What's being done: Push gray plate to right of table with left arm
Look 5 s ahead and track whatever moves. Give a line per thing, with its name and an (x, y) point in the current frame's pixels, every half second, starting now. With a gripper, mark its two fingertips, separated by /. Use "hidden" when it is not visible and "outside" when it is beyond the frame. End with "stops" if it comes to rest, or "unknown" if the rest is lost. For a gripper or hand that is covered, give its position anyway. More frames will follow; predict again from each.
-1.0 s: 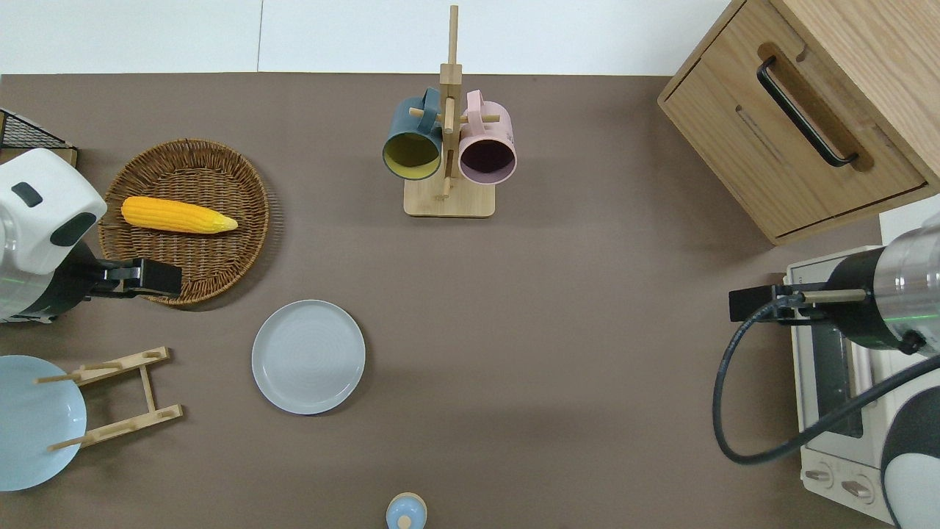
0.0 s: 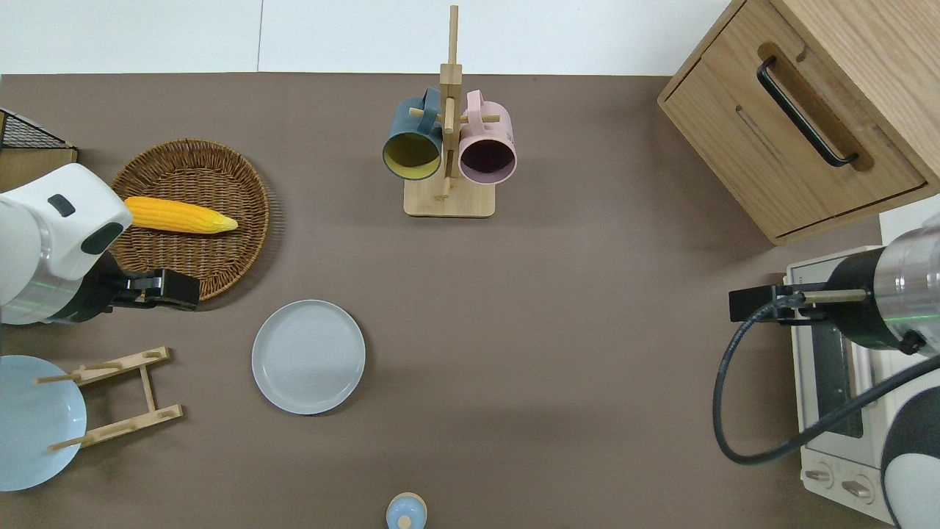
gray plate: (308, 357) (308, 357) (308, 357) (308, 357) (308, 357) (308, 357) (308, 357) (316, 367) (330, 369) (364, 368) (405, 369)
left gripper: (198, 282)/(197, 304) (226, 295)/(221, 317) (238, 313)/(235, 335) (257, 335)/(254, 355) (274, 361)/(273, 379) (287, 370)/(286, 386) (281, 367)/(279, 384) (277, 364)/(276, 381) (290, 362)/(290, 377) (329, 364)/(330, 378) (373, 369)/(376, 382)

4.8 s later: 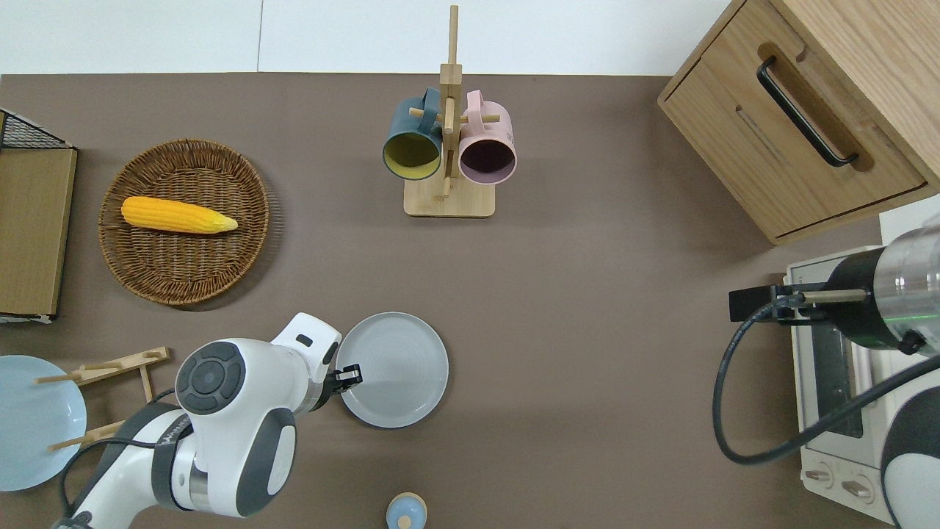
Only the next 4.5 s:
gray plate: (392, 369) (425, 369) (452, 369) (483, 371) (512, 369) (537, 362) (546, 358) stops
left gripper: (358, 367)/(361, 381) (394, 370)/(397, 384) (421, 373)/(426, 386) (453, 378)/(458, 391) (483, 378)/(488, 391) (511, 372)/(517, 385) (532, 365)/(539, 378) (517, 352)/(524, 365) (403, 316)/(404, 336) (289, 278)/(288, 302)

